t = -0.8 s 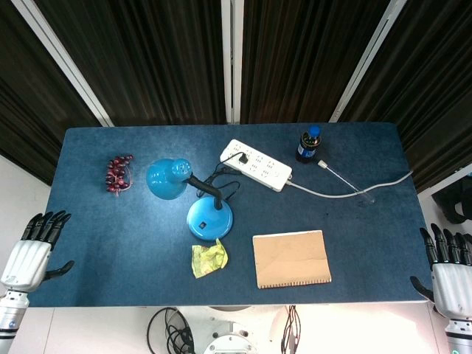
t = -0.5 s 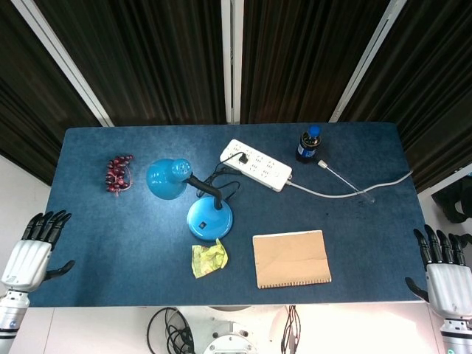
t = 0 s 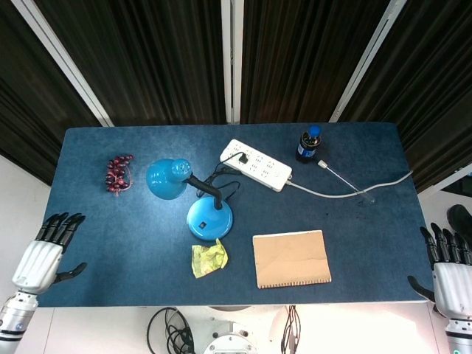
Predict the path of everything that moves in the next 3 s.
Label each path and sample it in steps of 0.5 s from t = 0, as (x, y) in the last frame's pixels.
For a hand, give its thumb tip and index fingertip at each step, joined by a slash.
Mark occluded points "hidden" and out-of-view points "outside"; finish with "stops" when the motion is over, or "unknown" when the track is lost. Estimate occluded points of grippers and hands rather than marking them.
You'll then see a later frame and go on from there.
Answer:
left hand: (85, 264)/(84, 217) (147, 265)/(164, 224) (181, 263)/(204, 225) (188, 260)/(207, 224) (189, 260)/(209, 224) (190, 260)/(209, 224) (165, 258)/(183, 220)
right hand: (409, 277)/(422, 228) (414, 275)/(431, 226) (417, 274)/(434, 225) (419, 275)/(437, 226) stops

